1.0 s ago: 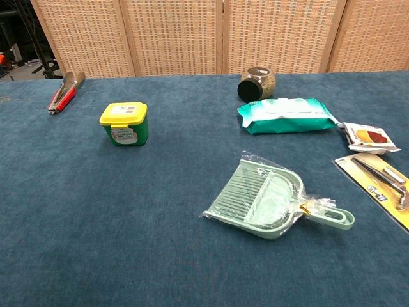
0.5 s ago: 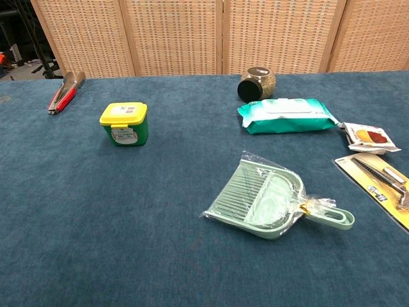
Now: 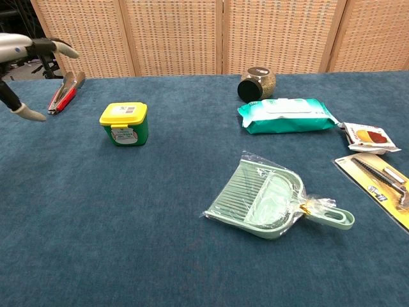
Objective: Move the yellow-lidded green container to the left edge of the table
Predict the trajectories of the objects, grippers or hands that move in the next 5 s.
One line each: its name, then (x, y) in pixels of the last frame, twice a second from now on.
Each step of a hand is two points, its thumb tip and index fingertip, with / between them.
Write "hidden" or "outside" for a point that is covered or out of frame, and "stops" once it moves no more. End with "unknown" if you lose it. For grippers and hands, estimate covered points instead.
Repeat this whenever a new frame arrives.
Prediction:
yellow-lidded green container: (125, 124) (125, 124) (125, 124) (95, 120) (40, 127) (4, 153) hidden (1, 168) (1, 168) (0, 167) hidden
five-fingered robot hand: (45, 119)/(78, 56) (95, 133)/(121, 81) (116, 138)/(136, 95) (84, 132)/(101, 97) (46, 128)/(66, 91) outside outside outside outside outside outside

